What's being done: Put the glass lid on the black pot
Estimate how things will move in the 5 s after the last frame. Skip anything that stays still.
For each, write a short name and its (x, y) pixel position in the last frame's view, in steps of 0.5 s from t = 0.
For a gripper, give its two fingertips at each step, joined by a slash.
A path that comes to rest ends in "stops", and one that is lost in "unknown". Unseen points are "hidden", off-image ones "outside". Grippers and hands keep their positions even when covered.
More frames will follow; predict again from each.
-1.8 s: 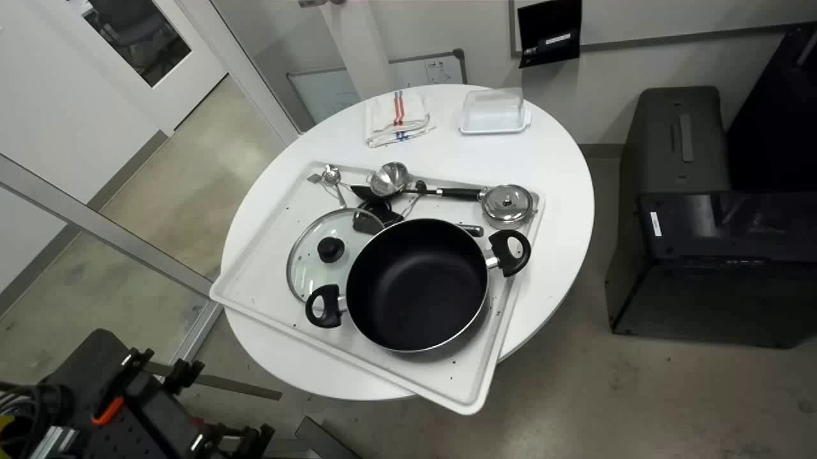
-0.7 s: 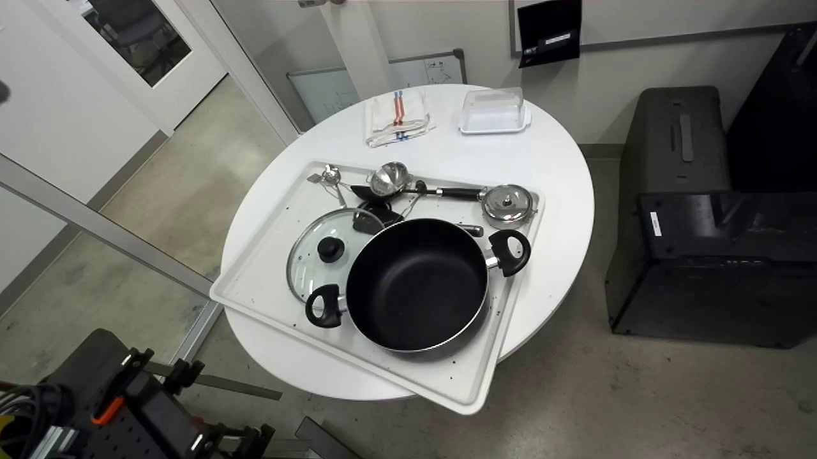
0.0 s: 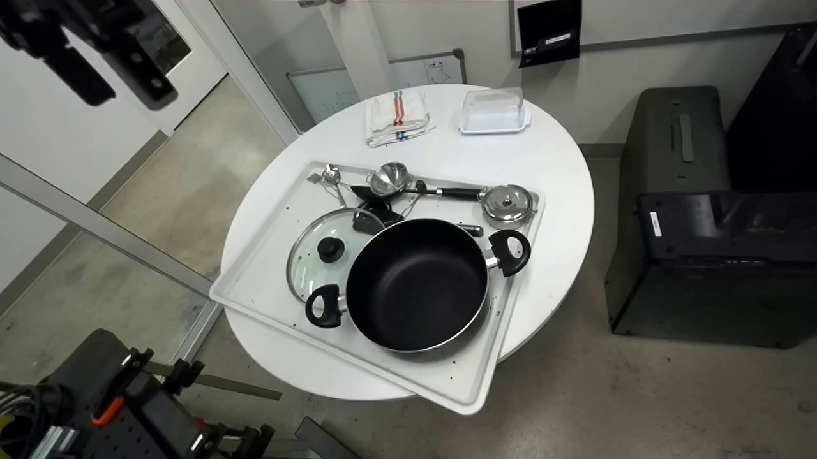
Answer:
gripper: (164, 103)/(108, 102) (244, 110)/(189, 121) (297, 131)/(243, 150) (332, 154)/(281, 174) (333, 167)/(287, 190) (331, 188)/(290, 215) (350, 212)/(312, 243) (345, 218)/(311, 248) (344, 225)/(312, 254) (349, 226)/(321, 254) (349, 231)/(326, 256)

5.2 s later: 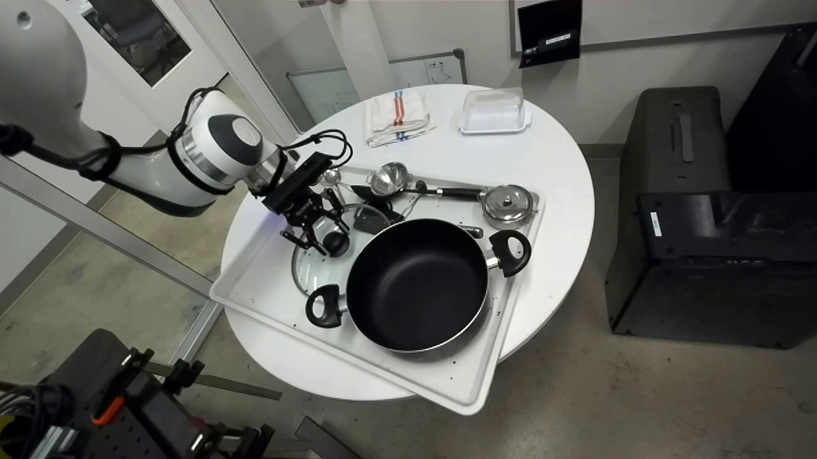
glass lid with black knob: (342, 252) (343, 250) (328, 238) (311, 225) (306, 200) (317, 189) (345, 203) (365, 226) (381, 251) (389, 269) (394, 276)
gripper: (348, 235)/(331, 254) (349, 232)/(335, 248) (337, 226)/(324, 243) (314, 207)/(301, 225) (306, 180)/(291, 200) (316, 167)/(297, 186) (346, 179)/(325, 197) (366, 205)/(341, 221) (385, 231)/(358, 245) (394, 253)/(365, 265) (396, 261)/(367, 270)

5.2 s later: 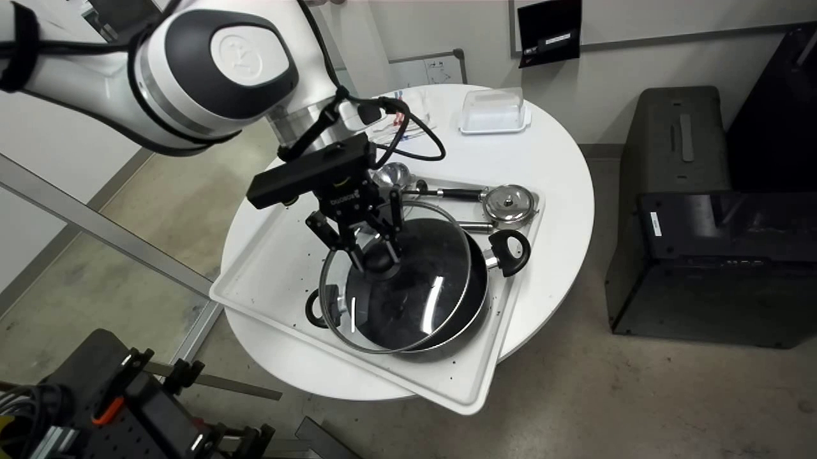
glass lid with black knob: (396, 277) (403, 268) (406, 269) (409, 271) (411, 273) (414, 277) (417, 277) (419, 277) (415, 280) stops
gripper: (399, 261)/(370, 270) (407, 254)/(379, 262) (413, 255)/(384, 262) (415, 259)/(386, 265) (417, 259)/(389, 265) (420, 262)/(391, 267) (424, 264)/(396, 269) (426, 265)/(399, 270) (424, 267)/(396, 272) stops

